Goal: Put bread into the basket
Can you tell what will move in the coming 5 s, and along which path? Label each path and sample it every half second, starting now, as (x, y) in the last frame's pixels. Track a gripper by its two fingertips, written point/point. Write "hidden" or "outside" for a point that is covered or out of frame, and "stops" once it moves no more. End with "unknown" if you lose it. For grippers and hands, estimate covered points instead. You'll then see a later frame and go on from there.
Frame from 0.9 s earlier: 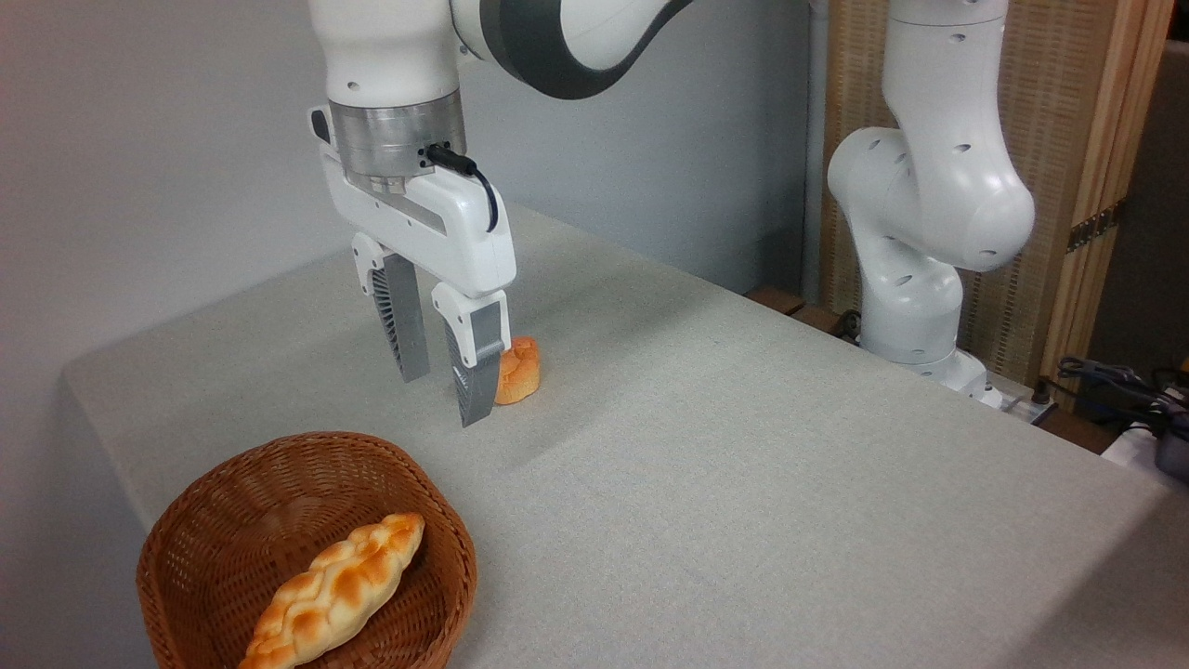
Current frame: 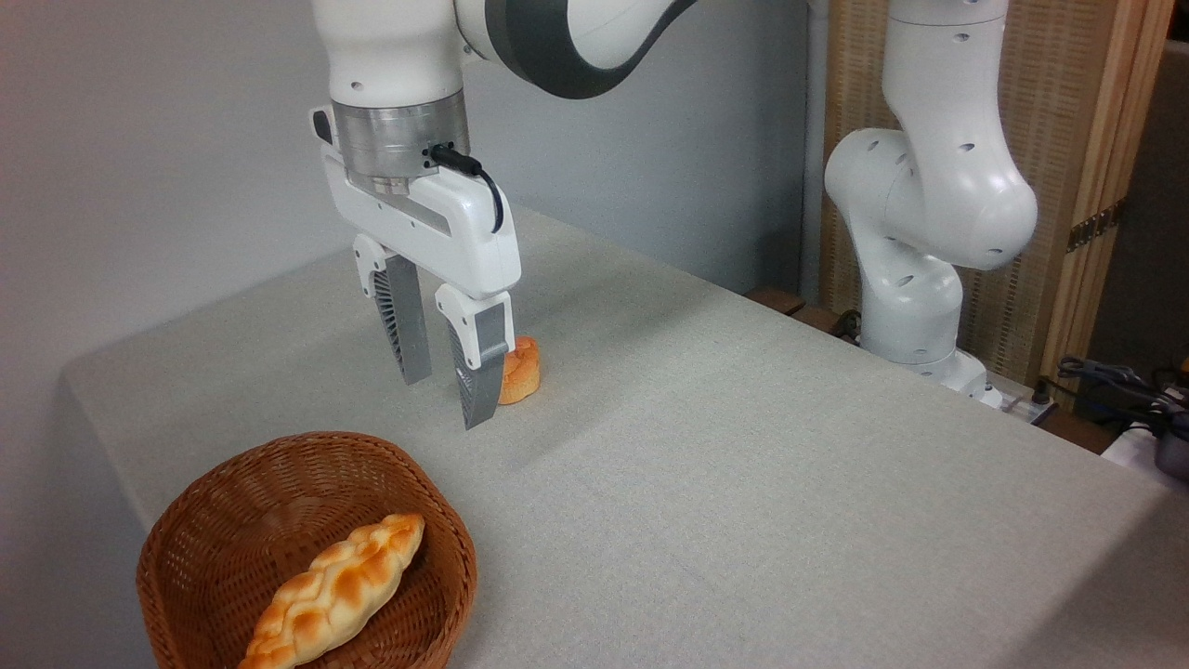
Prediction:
small golden bread roll: (502, 370) (502, 370) (502, 370) (502, 370) (502, 370) (502, 370) (502, 360) (502, 350) (501, 353) (490, 351) (445, 361)
robot gripper: (418, 379)/(479, 424) (418, 379)/(479, 424) (421, 377)/(481, 421) (436, 372)/(490, 414) (458, 367)/(502, 405) (479, 362)/(514, 396) (486, 355)/(520, 389) (487, 348)/(519, 381) (495, 356)/(511, 372) (479, 351)/(495, 366) (431, 355)/(449, 374)

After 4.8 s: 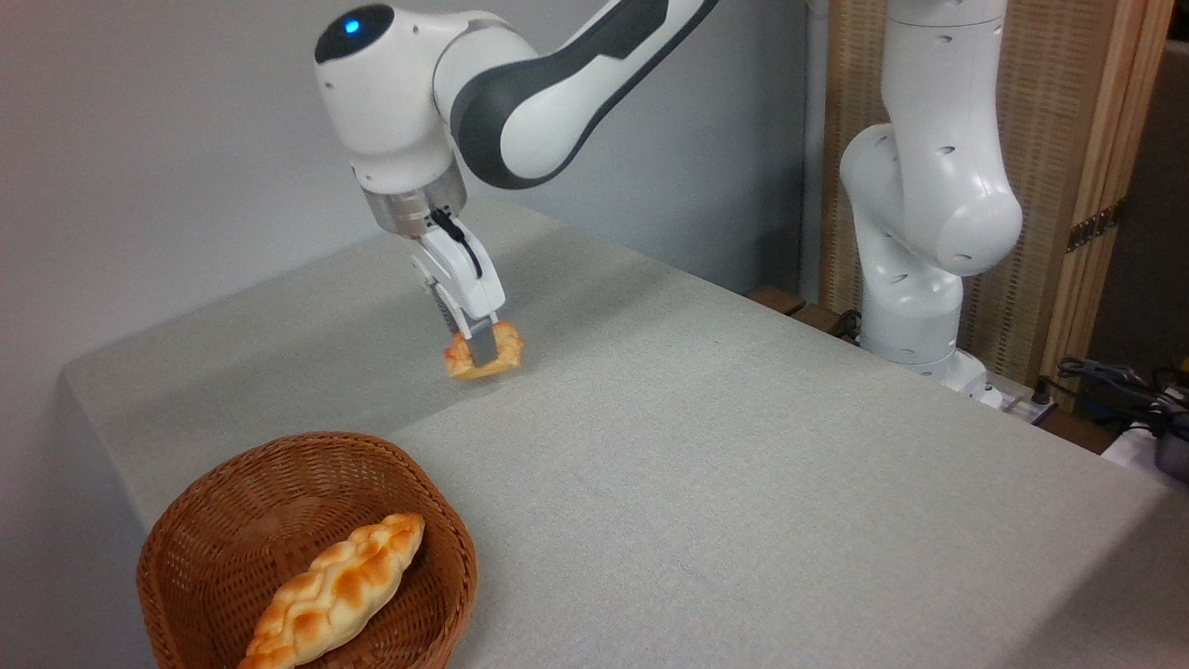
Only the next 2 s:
small golden bread roll: (483, 349) (389, 378) (330, 437) (325, 498) (325, 496)
robot gripper: (470, 347)/(485, 362) (374, 366)/(395, 390) (312, 379)/(346, 419) (331, 378)/(380, 432) (368, 374)/(420, 424)

